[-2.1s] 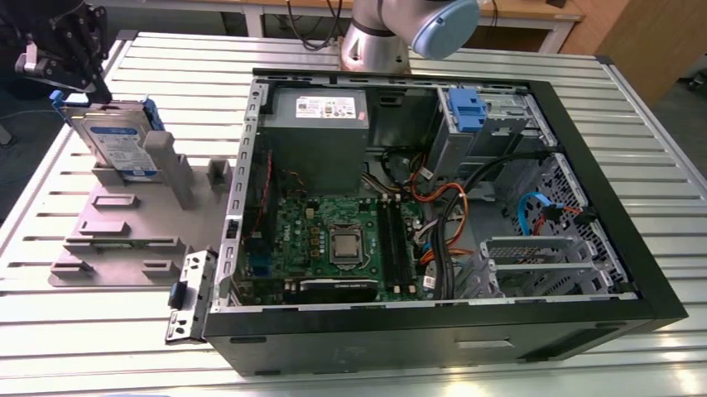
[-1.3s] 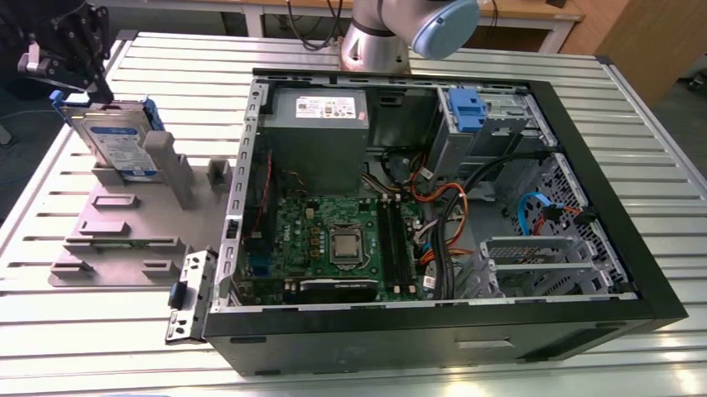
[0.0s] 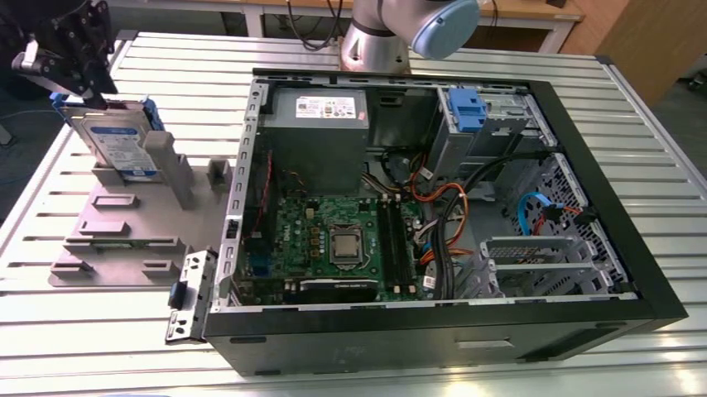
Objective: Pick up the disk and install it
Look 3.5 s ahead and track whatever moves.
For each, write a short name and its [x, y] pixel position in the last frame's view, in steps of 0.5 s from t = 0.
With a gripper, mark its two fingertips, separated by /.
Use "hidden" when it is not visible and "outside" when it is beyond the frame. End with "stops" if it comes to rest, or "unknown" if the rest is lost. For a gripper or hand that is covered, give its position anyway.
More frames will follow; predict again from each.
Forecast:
gripper: [113, 113]/[106, 124] [116, 106]/[102, 129] [117, 104]/[100, 131] [118, 105]/[102, 132] [118, 106]/[102, 133] [116, 107]/[102, 134] [117, 110]/[103, 137] [118, 112]/[105, 139]

